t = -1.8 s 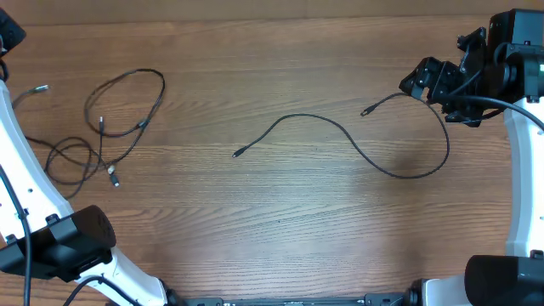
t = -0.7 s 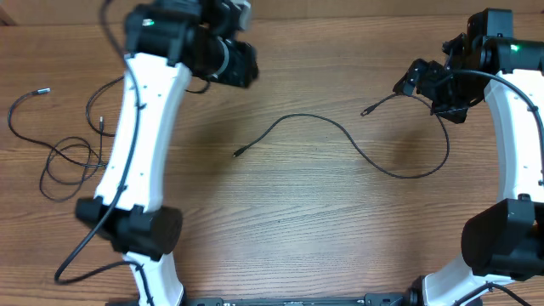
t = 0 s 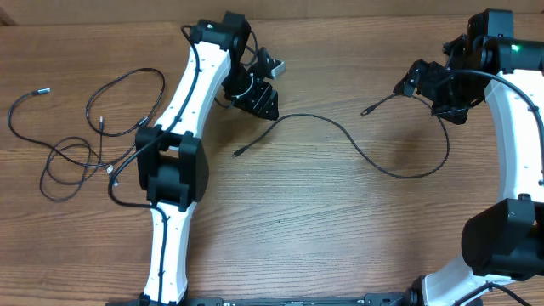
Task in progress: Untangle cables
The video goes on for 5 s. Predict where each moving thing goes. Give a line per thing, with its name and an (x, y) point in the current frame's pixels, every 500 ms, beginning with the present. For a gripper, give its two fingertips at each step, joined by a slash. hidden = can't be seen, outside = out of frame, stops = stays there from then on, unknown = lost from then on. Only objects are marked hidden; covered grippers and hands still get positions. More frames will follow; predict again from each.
black USB cable: (357, 143) (357, 143) (357, 143) (359, 144) (331, 94) (304, 94) (297, 92) (291, 91) (283, 89) (286, 98) (298, 162)
robot's left gripper: (264, 113)/(278, 118) (270, 116)/(285, 122) (273, 127)/(285, 132) (281, 133)/(281, 133) (269, 38)/(270, 38) (247, 30)/(248, 30) (244, 18)/(244, 18) (237, 12)/(237, 12) (180, 9)/(180, 9) (177, 49)/(196, 40) (242, 78)/(261, 75)
robot's right gripper: (397, 91)/(430, 110) (397, 91)/(430, 110) (397, 92)/(430, 110) (396, 91)/(429, 109) (368, 92)/(398, 100) (320, 100)/(342, 90) (295, 105)/(309, 87) (273, 108)/(280, 99) (282, 107)/(282, 107) (296, 103)/(296, 103) (299, 109)/(299, 109)

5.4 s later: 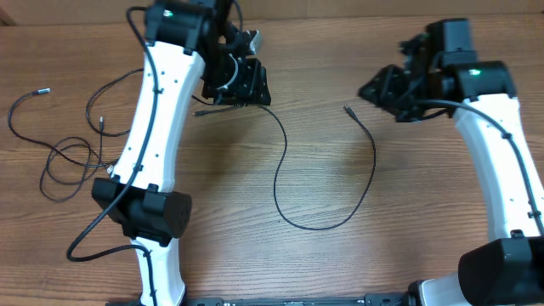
black USB cable: (298, 162) (298, 162) (298, 162) (298, 162) (298, 162) (301, 155) (279, 121) (188, 99) (91, 109) (77, 148) (95, 170)
robot's left gripper: (251, 104)/(271, 103) (264, 132)/(283, 132) (269, 153)/(284, 154) (272, 151)/(285, 155) (277, 157)/(284, 160) (281, 147)/(281, 147) (237, 60)/(237, 60) (87, 9)/(87, 9) outside outside/(10, 28) (54, 67)/(68, 59)
robot's right gripper: (365, 94)/(378, 101) (377, 98)/(394, 106) (378, 98)/(395, 107) (377, 99)/(395, 107) (378, 97)/(396, 105) (378, 97)/(396, 105) (378, 97)/(397, 105) (377, 98)/(397, 107) (377, 98)/(397, 107) (377, 100)/(397, 109) (371, 101)/(397, 110)

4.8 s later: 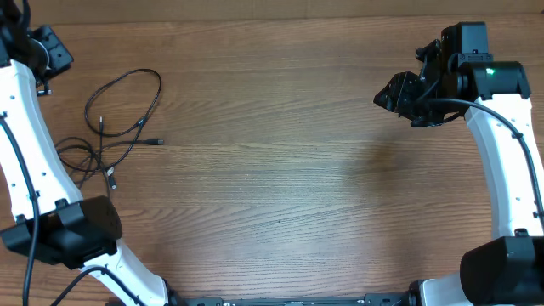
robot's left gripper: (46, 71)/(60, 63) (77, 62)/(94, 51) (85, 78)/(129, 50) (85, 78)/(129, 50) (85, 78)/(130, 50) (85, 78)/(130, 50) (85, 78)/(130, 50) (85, 78)/(130, 50) (85, 78)/(130, 50) (85, 78)/(130, 50) (88, 77)/(137, 54)
robot's right gripper: (377, 101)/(398, 110) (364, 101)/(398, 108) (388, 118)/(434, 119) (403, 123)/(455, 123) (413, 92)/(470, 85) (394, 155)/(444, 146) (386, 171)/(432, 163) (377, 177)/(420, 167) stops

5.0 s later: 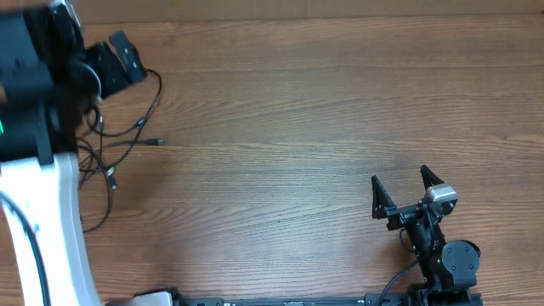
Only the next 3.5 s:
robot's left gripper: (88, 77)/(137, 54) (140, 142)/(188, 142) (149, 175)/(194, 176) (142, 180)/(188, 179) stops

